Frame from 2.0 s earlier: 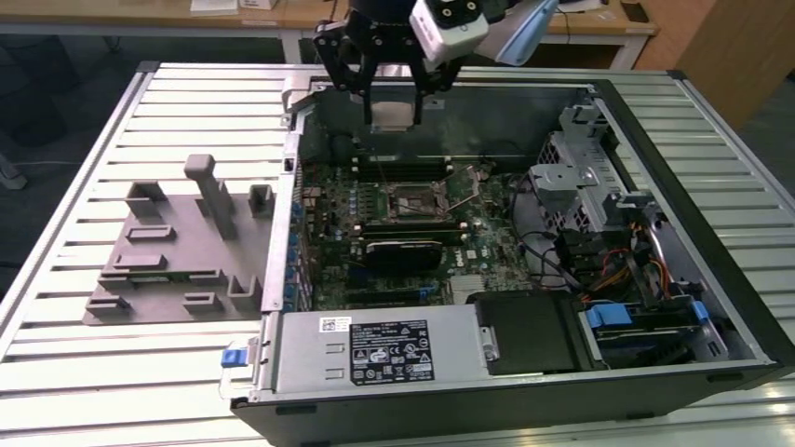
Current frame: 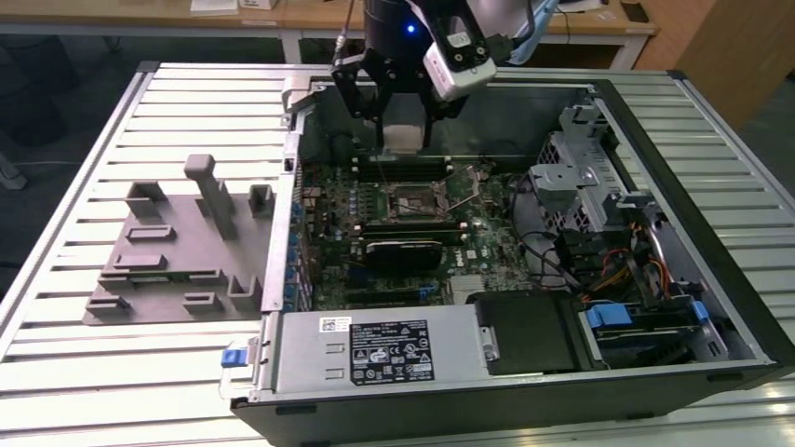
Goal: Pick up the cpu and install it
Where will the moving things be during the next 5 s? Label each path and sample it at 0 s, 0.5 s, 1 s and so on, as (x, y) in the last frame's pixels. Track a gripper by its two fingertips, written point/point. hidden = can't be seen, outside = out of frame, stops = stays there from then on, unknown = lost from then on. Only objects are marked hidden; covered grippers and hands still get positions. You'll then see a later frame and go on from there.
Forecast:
silver square CPU: (402, 138) (404, 143) (404, 148) (404, 153) (405, 158) (405, 163) (406, 167) (407, 169) (410, 171) stops
gripper: (421, 152)/(384, 151) (421, 156)/(384, 156) (421, 161)/(385, 160) (421, 165)/(385, 165) (422, 169)/(386, 169) (422, 174)/(386, 174) (422, 178)/(388, 178) (423, 180)/(389, 179) (424, 181)/(390, 181) stops

